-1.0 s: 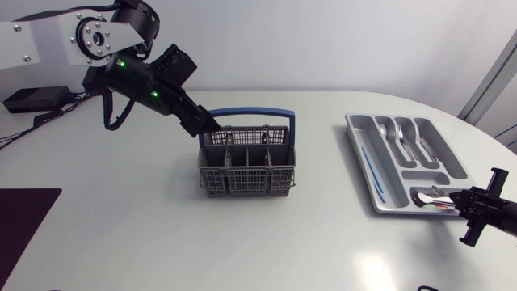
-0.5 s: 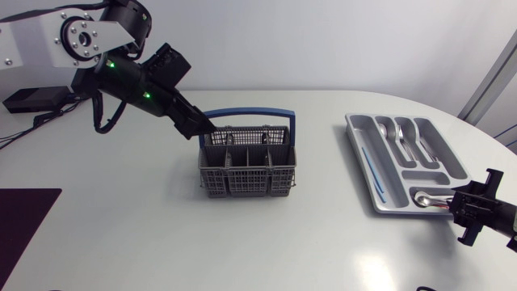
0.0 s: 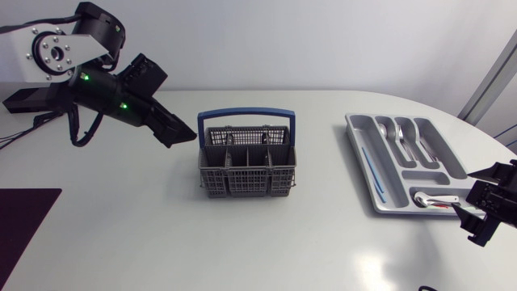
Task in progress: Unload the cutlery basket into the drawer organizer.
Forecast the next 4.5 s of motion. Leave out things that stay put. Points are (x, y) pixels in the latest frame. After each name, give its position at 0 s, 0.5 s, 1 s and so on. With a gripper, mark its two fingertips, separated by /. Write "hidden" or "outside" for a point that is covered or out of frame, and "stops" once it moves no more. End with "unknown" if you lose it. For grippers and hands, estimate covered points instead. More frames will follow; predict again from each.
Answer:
robot's left gripper: (174, 119)/(195, 138) (160, 143)/(182, 161) (176, 158)/(196, 175) (181, 150)/(201, 167) (148, 138)/(171, 152) (117, 126)/(147, 141) (106, 124)/(141, 145) (95, 139)/(135, 162) (79, 157)/(124, 174) (69, 178)/(115, 183)
robot's right gripper: (449, 207)/(466, 177) (370, 181)/(388, 150) (309, 164)/(328, 141) (297, 162)/(315, 138) (313, 163)/(334, 138) (376, 146)/(413, 121) (414, 150)/(465, 131) (415, 167)/(467, 158) (407, 179)/(453, 178) (406, 180)/(452, 180)

